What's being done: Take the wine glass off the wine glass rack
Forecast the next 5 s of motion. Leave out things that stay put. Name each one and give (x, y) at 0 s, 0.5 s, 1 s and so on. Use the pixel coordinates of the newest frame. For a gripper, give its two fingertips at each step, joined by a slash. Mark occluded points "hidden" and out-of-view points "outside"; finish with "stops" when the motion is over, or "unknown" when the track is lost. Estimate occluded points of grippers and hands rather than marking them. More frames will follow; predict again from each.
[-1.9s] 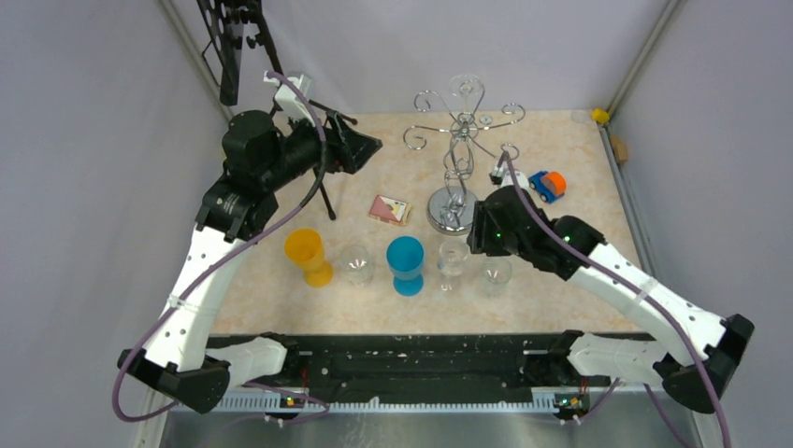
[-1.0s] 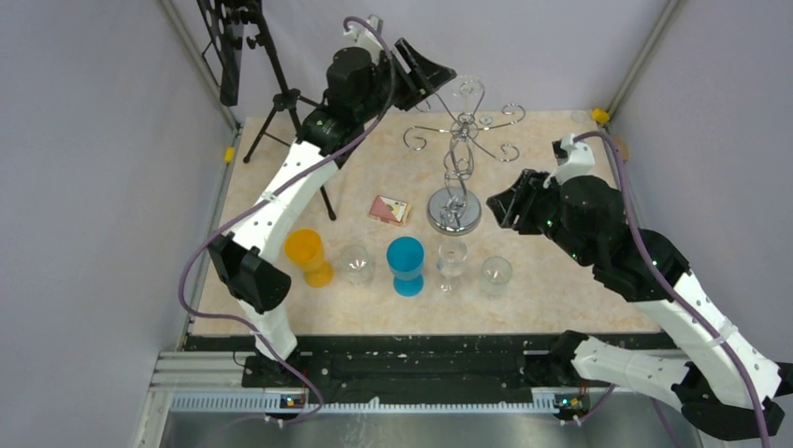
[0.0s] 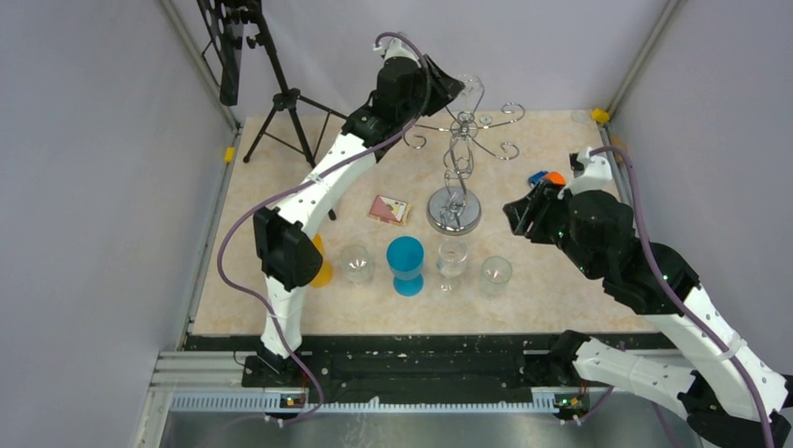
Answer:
tall clear wine flute: (463, 118) (464, 115) (465, 114) (465, 113) (467, 111) (470, 110) (473, 117) (455, 107) (437, 92) (423, 73) (390, 72)
robot's left gripper: (450, 91)/(460, 84) (463, 83)/(465, 82) (460, 85)/(463, 81) (461, 86)/(463, 82) (462, 84)/(462, 84) (468, 81)/(468, 81) (469, 92)/(469, 92) (447, 79)/(447, 79) (431, 65)/(431, 65) (414, 49)/(414, 49) (377, 63)/(377, 63)
robot's right gripper: (508, 205)/(524, 207) (511, 209)/(526, 211) (509, 207)/(524, 209) (508, 207)/(523, 209) (508, 206)/(522, 208) (508, 206)/(522, 208) (508, 207)/(522, 209) (506, 207)/(520, 209) (504, 206)/(519, 209) (491, 195)/(509, 196) (431, 187)/(447, 178)

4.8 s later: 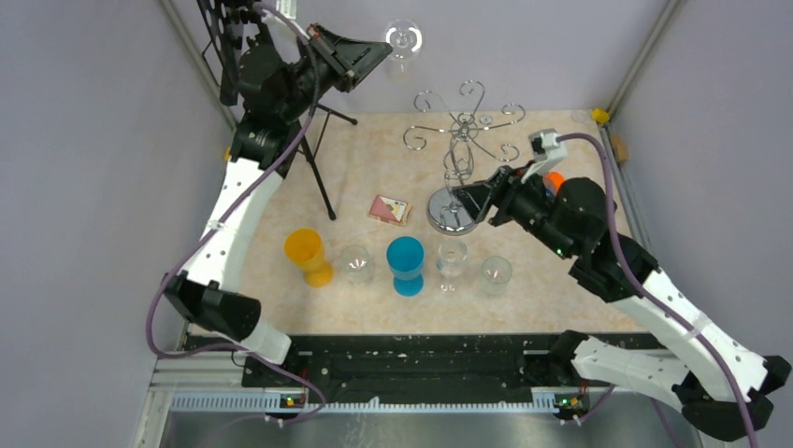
tall clear wine flute: (400, 54) (370, 108) (361, 155) (359, 176) (381, 154) (422, 126) (428, 122) (425, 122) (441, 125) (493, 130) (531, 180)
robot's left gripper: (389, 45)/(389, 45) (354, 108)/(354, 108) (344, 154)/(344, 154) (348, 167)/(348, 167) (338, 165)/(342, 158) (340, 152)/(345, 147) (352, 142)/(350, 141) (362, 136)/(361, 136) (360, 124)/(360, 124) (426, 121)/(426, 121) (509, 178)/(509, 178)
robot's right gripper: (455, 187)/(472, 183) (401, 167)/(414, 151) (374, 168)/(383, 146) (355, 176)/(355, 172) (372, 147)/(372, 147) (455, 104)/(455, 104) (460, 99)/(460, 99) (461, 102)/(461, 102) (469, 115)/(470, 109) (521, 161)/(524, 142) (600, 199)/(605, 170)

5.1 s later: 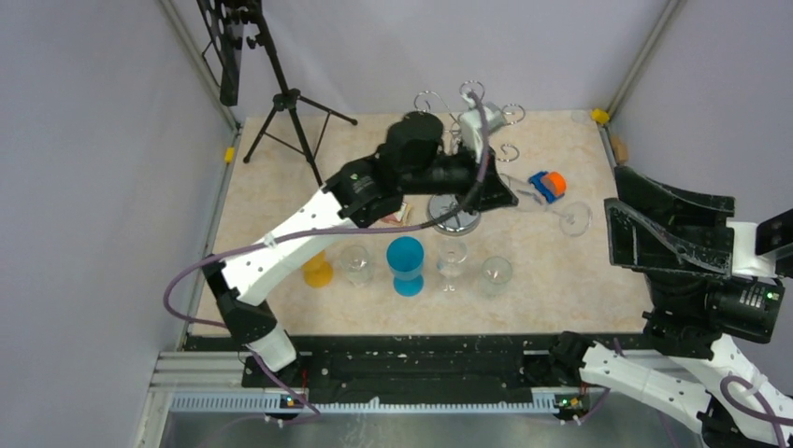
tall clear wine flute: (540, 200) hidden (519, 270) (517, 273) (517, 275) hidden hidden hidden hidden (522, 270) (520, 273)
robot's left gripper: (516, 198)/(516, 198) (519, 255)/(519, 255) (525, 273)/(525, 273) (517, 284)/(517, 284) (515, 291)/(515, 291) (519, 287)/(518, 290) (519, 286)/(519, 286) (513, 285)/(513, 285) (495, 287)/(495, 287) (497, 290)/(497, 290) (497, 294)/(497, 294)
robot's right gripper: (611, 197)/(617, 169) (665, 185)/(672, 164) (671, 182)/(677, 164) (660, 180)/(666, 163) (659, 179)/(665, 163) (649, 176)/(655, 161) (652, 150)/(657, 144) (634, 136)/(650, 144) (551, 198)/(571, 200) (506, 248)/(520, 247) (509, 266)/(521, 263)

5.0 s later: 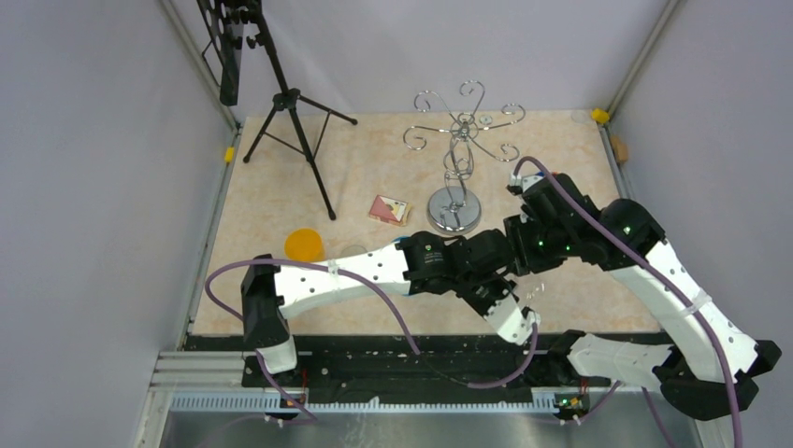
robot's left gripper: (497, 294)/(497, 294) (490, 301)/(490, 301) (493, 299)/(493, 299) (494, 297)/(494, 297) (506, 284)/(496, 300) (514, 279)/(497, 310) (517, 262)/(504, 298) (468, 223)/(477, 262) (361, 178)/(400, 200) (277, 187)/(319, 185) (192, 219)/(229, 202)
robot's right gripper: (509, 266)/(522, 263) (504, 274)/(517, 269) (502, 279)/(513, 275) (508, 279)/(510, 278) (517, 272)/(517, 272) (524, 266)/(524, 266) (530, 261)/(530, 261) (539, 251)/(539, 251) (537, 243)/(547, 242) (533, 215)/(551, 214) (620, 172)/(645, 181)

